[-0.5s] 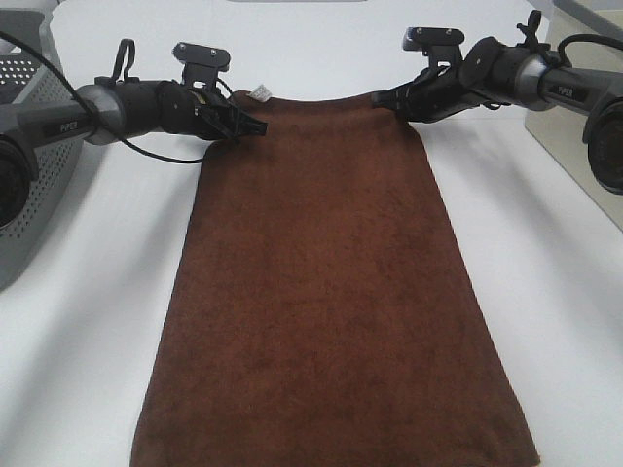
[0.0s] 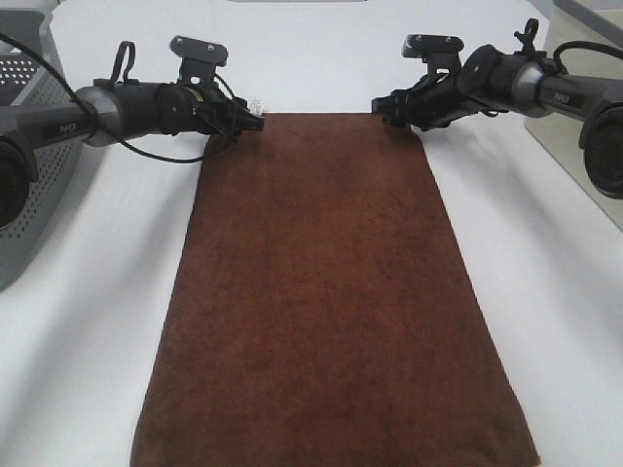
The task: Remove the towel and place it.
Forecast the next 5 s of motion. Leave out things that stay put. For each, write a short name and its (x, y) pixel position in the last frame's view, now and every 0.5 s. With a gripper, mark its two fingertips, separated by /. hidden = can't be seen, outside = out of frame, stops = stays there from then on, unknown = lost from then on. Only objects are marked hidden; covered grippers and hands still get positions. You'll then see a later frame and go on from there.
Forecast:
left gripper: (264, 125)/(259, 115) (259, 126)/(253, 116) (254, 127)/(247, 116) (237, 86)/(231, 76) (188, 32)/(192, 20) outside outside outside outside outside outside
right gripper: (384, 118)/(373, 106) (386, 109)/(377, 95) (388, 100)/(382, 85) (392, 67)/(389, 48) outside outside outside outside outside outside outside

